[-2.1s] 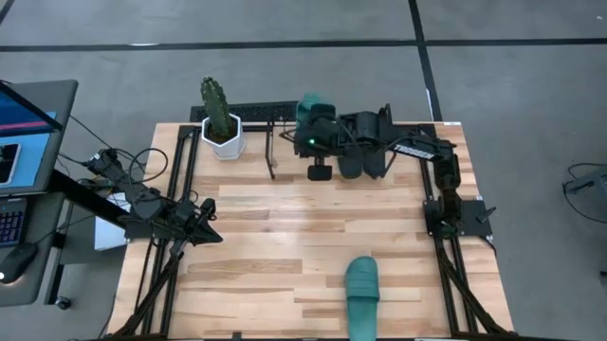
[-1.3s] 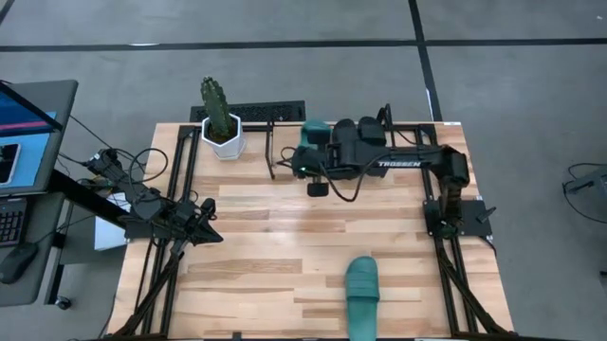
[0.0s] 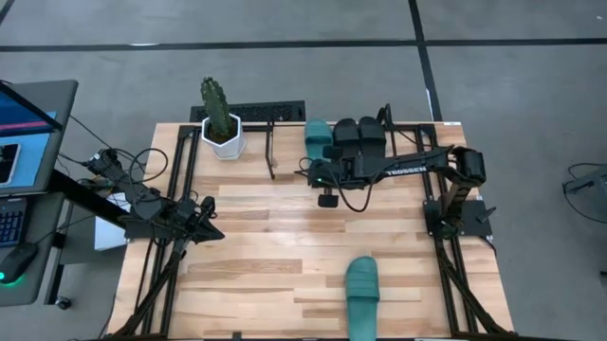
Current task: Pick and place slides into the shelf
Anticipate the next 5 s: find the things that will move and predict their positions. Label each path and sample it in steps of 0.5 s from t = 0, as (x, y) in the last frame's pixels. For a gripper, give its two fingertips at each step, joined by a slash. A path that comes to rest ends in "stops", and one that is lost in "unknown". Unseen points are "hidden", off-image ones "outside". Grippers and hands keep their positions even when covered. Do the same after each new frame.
teal slide sandal: (362, 300) (362, 300) (362, 300) (362, 300) (362, 300) (362, 300) (343, 298) (329, 280) (319, 263) (311, 260) (309, 259)
robot's left gripper: (224, 238)/(224, 238) (224, 238)/(224, 238) (225, 238)/(225, 238) (225, 237)/(225, 237) (228, 228)/(228, 228) (220, 216)/(220, 216) (240, 225)/(240, 225) (241, 226)/(241, 226) (244, 229)/(244, 229) (254, 236)/(254, 236) (249, 264)/(249, 264)
robot's right gripper: (319, 175)/(319, 174) (318, 181)/(318, 176) (314, 192)/(314, 182) (358, 255)/(360, 246) (354, 312)/(355, 304) (378, 266)/(380, 263) (377, 302)/(379, 298) (335, 270)/(337, 267) (327, 246)/(328, 243) (312, 256)/(314, 253) (367, 238)/(369, 235)

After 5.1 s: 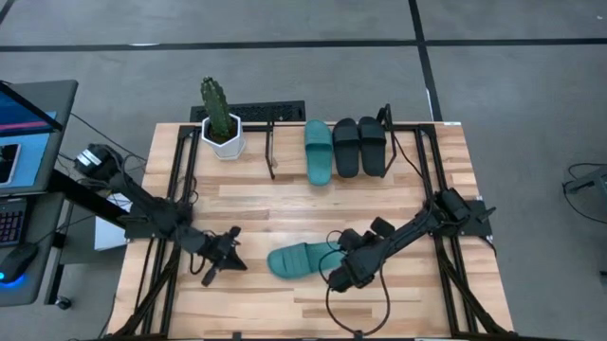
teal slide sandal: (309, 259) (309, 259) (312, 256) (316, 251) (316, 251) (316, 249) stops
robot's left gripper: (247, 270)/(247, 270) (260, 299)/(260, 299) (283, 280)/(283, 280) (279, 234)/(279, 234) (281, 269)/(281, 269) (286, 250)/(286, 250) (286, 226)/(286, 226) (285, 257)/(285, 257) (297, 286)/(297, 286) (311, 248)/(311, 250) (313, 236)/(316, 243)
robot's right gripper: (368, 240)/(370, 237) (369, 242)/(371, 238) (371, 246)/(372, 243) (374, 251)/(376, 248) (375, 253)/(377, 250) (377, 255)/(379, 252) (377, 255)/(379, 252) (378, 257)/(380, 254) (379, 257)/(381, 254) (366, 248)/(367, 245) (367, 239)/(369, 237)

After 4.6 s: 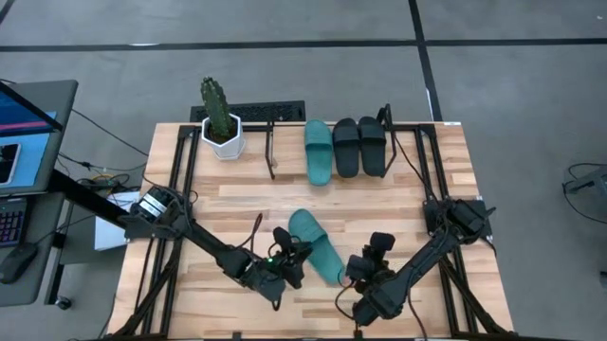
teal slide sandal: (316, 245) (316, 245) (316, 245) (316, 245) (316, 245) (316, 245) (316, 245) (315, 246) (310, 247) (308, 245) (312, 226)
robot's left gripper: (312, 243)/(313, 248) (316, 236)/(318, 244) (319, 232)/(322, 241) (316, 240)/(319, 248) (318, 234)/(321, 242) (315, 235)/(317, 243) (310, 233)/(312, 238) (304, 230)/(304, 231) (296, 230)/(296, 230) (305, 233)/(305, 233) (312, 216)/(312, 216)
robot's right gripper: (365, 248)/(366, 245) (372, 236)/(374, 233) (381, 245)/(383, 242) (385, 240)/(387, 237) (387, 228)/(389, 225) (390, 214)/(392, 212) stops

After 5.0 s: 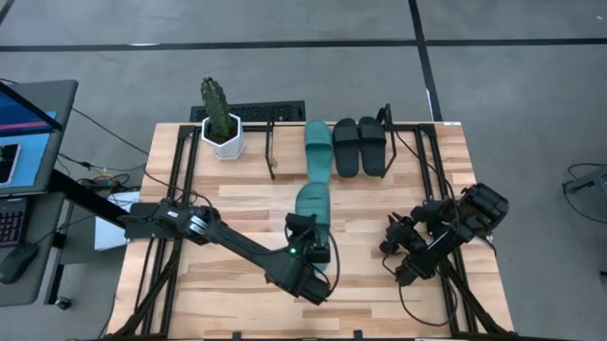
teal slide sandal: (312, 226) (303, 196) (264, 165) (284, 156) (289, 138) (295, 138) (293, 139) (291, 140) (290, 143) stops
robot's left gripper: (312, 216)/(312, 216) (303, 185)/(303, 185) (263, 152)/(263, 152) (283, 139)/(283, 139) (286, 117)/(286, 117) (296, 123)/(296, 123) (294, 123)/(294, 123) (289, 124)/(289, 124) (287, 130)/(287, 130) stops
robot's right gripper: (389, 214)/(391, 211) (386, 213)/(388, 210) (383, 210)/(385, 208) (383, 205)/(385, 203) (379, 200)/(382, 198) (383, 197)/(386, 195) stops

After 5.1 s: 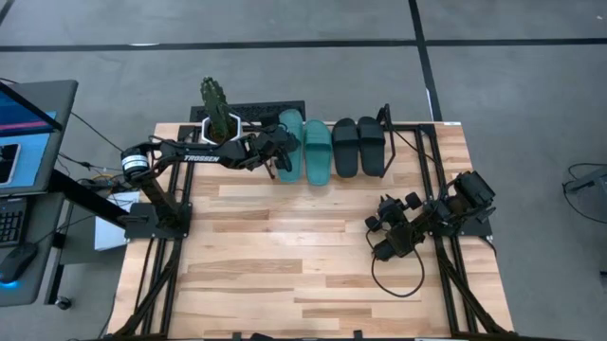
robot's left gripper: (289, 131)/(290, 135) (287, 129)/(290, 139) (287, 128)/(290, 140) (287, 129)/(289, 141) (287, 129)/(289, 141) (287, 129)/(290, 141) (287, 129)/(290, 141) (294, 135)/(298, 148) (330, 167)/(331, 183) (315, 222)/(310, 242) (272, 199)/(269, 226)
robot's right gripper: (384, 195)/(387, 193) (384, 195)/(387, 193) (384, 195)/(387, 193) (384, 195)/(387, 193) (384, 195)/(387, 193) (384, 194)/(387, 192) (382, 194)/(385, 193) (366, 206)/(368, 203) (352, 223)/(354, 220) (347, 227)/(349, 224) (377, 157)/(381, 153)

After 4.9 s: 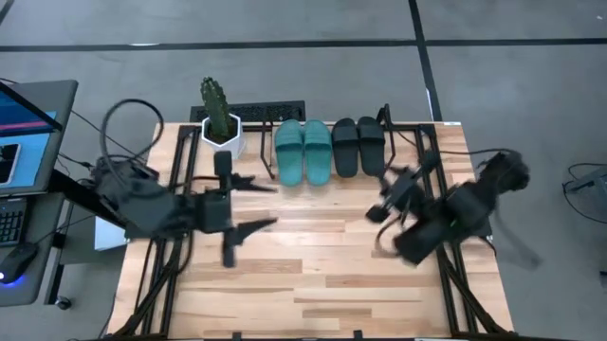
robot's left gripper: (278, 190)/(279, 215) (254, 179)/(248, 202) (226, 169)/(226, 188) (216, 186)/(214, 203) (230, 195)/(229, 210) (236, 199)/(235, 214) stops
robot's right gripper: (369, 169)/(373, 165) (396, 226)/(392, 220) (368, 228)/(365, 224) (387, 214)/(384, 210) (388, 225)/(385, 221) (387, 235)/(384, 232) (387, 240)/(384, 237) (378, 229)/(376, 226) (373, 217)/(371, 215) (374, 225)/(373, 222) (375, 225)/(373, 223)

